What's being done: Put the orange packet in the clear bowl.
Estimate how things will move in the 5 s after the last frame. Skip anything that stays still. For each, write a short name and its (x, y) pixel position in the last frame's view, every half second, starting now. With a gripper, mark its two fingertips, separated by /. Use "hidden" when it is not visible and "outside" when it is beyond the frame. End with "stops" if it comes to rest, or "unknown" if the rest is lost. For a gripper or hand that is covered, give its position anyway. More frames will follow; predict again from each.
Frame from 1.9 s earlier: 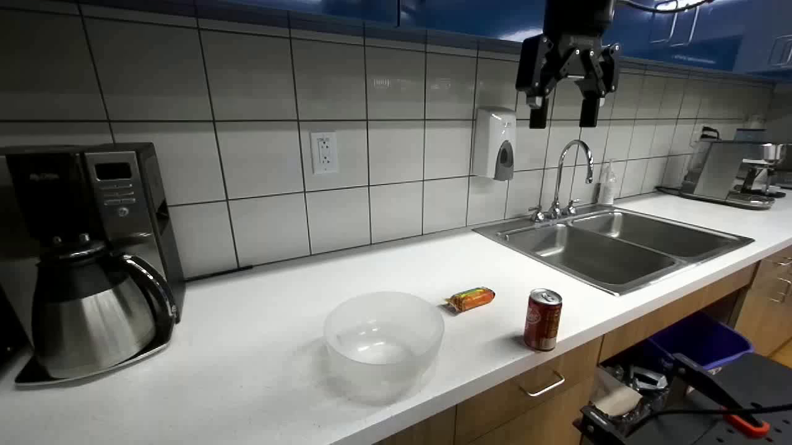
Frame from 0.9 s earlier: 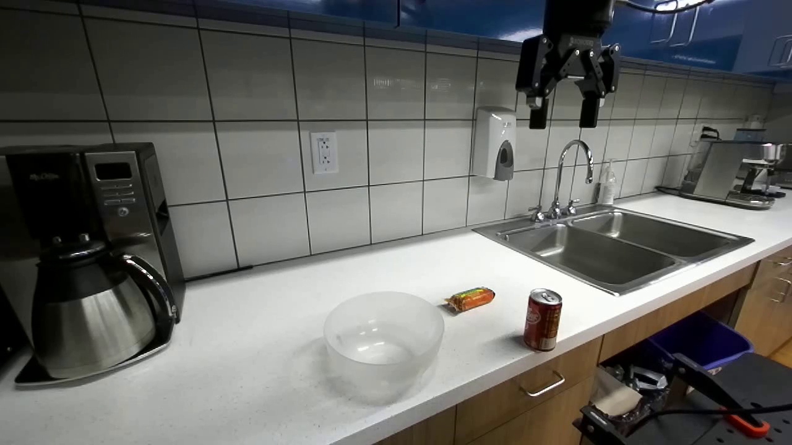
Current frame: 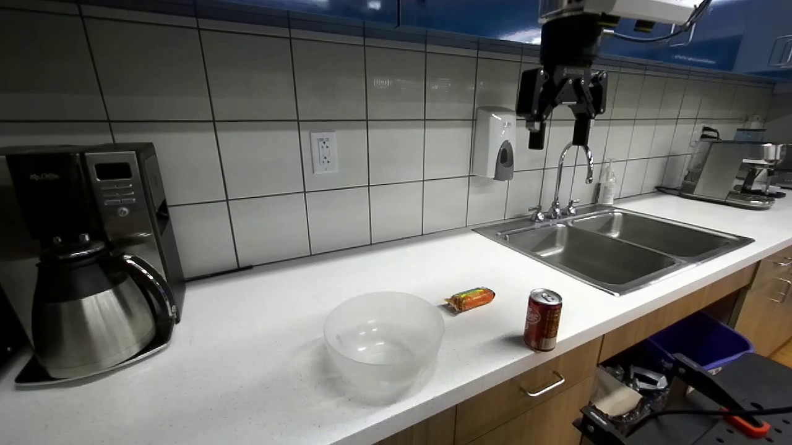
gripper: (577, 145)/(538, 149) (566, 164)/(540, 172) (549, 170)/(539, 179) (525, 183)/(530, 192) (491, 209)/(503, 220) (473, 228)/(485, 239) (464, 240)/(479, 251) (459, 255)/(476, 266) (457, 269)/(474, 280) (465, 281)/(483, 293) (470, 291)/(489, 304)

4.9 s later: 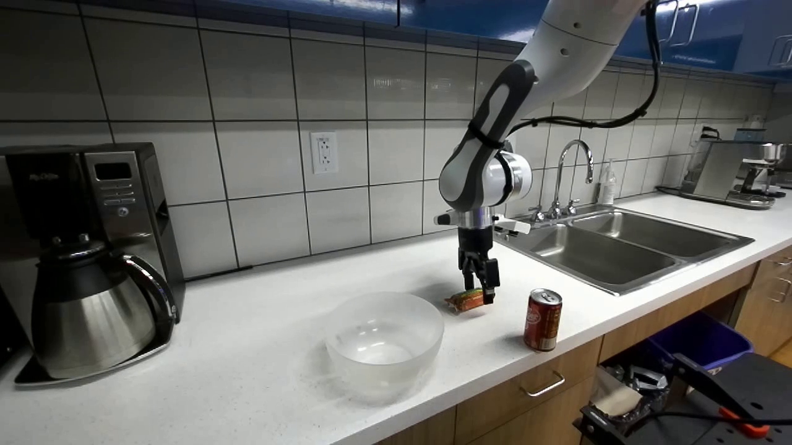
orange snack packet: (470, 299) (470, 299) (471, 300) (471, 300) (469, 298) (463, 282) (458, 258) (452, 241) (427, 252) (401, 288) (375, 324)
gripper: (469, 290)/(489, 303) (469, 291)/(488, 304) (469, 291)/(488, 305) (469, 296)/(485, 307) (471, 299)/(479, 305) (461, 284)/(470, 291) (460, 254)/(469, 261) (453, 238)/(462, 245) (427, 247)/(437, 256) (396, 275)/(407, 285) (377, 317)/(388, 328)

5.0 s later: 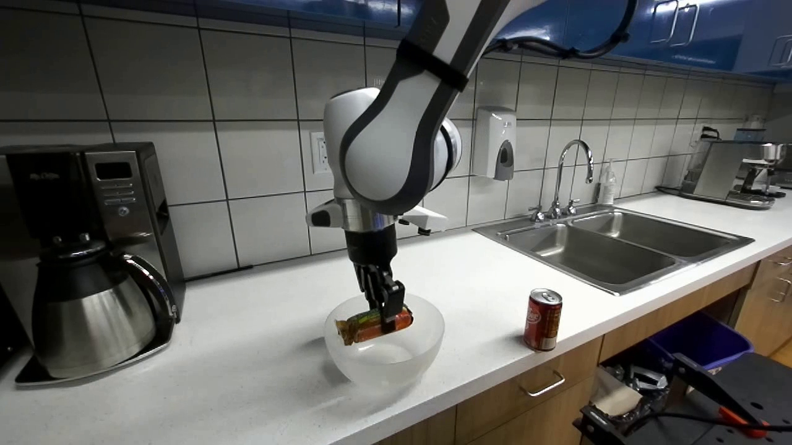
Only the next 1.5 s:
orange snack packet: (375, 324) (384, 355) stops
gripper: (377, 317)/(388, 328) (372, 328)/(390, 345) (368, 306)/(385, 334) (375, 290)/(381, 324)

